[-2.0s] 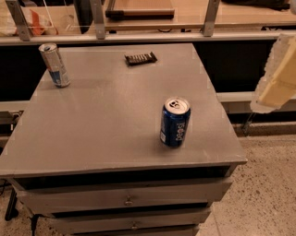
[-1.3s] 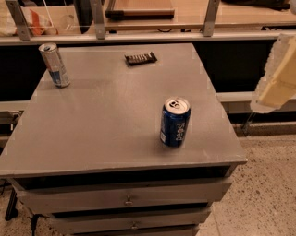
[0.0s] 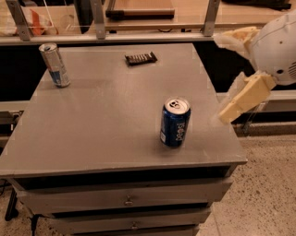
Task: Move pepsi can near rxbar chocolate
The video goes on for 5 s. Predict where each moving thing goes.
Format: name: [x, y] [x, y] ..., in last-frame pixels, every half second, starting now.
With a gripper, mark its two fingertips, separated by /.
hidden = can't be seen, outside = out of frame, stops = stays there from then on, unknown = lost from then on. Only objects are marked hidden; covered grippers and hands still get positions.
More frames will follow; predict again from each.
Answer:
blue pepsi can: [175, 122] [175, 122] [175, 122] [175, 122] [175, 122] [175, 122] [175, 122] [175, 121] [175, 119] [182, 105] [184, 98]
robot gripper: [216, 121]/[216, 39] [209, 126]/[210, 49] [202, 130]/[204, 59] [195, 136]/[198, 68] [187, 142]/[193, 76] [181, 150]/[187, 86] [172, 149]/[178, 98] [168, 135]/[172, 109] [168, 130]/[172, 109] [173, 116]/[179, 94] [176, 109]/[182, 87]

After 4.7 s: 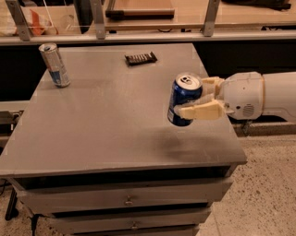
blue pepsi can: [185, 99] [184, 97] [181, 79] [174, 57] [167, 35] [168, 38] [167, 43] [164, 48] [163, 50] stops
robot gripper: [176, 111]/[182, 88] [176, 109]/[182, 86] [171, 90]/[178, 68] [165, 66]/[173, 47] [159, 41]/[167, 25] [160, 43]/[166, 29] [159, 47]/[165, 35] [155, 53]/[162, 41] [154, 54]/[161, 43] [153, 55]/[160, 43] [151, 58]/[161, 43]

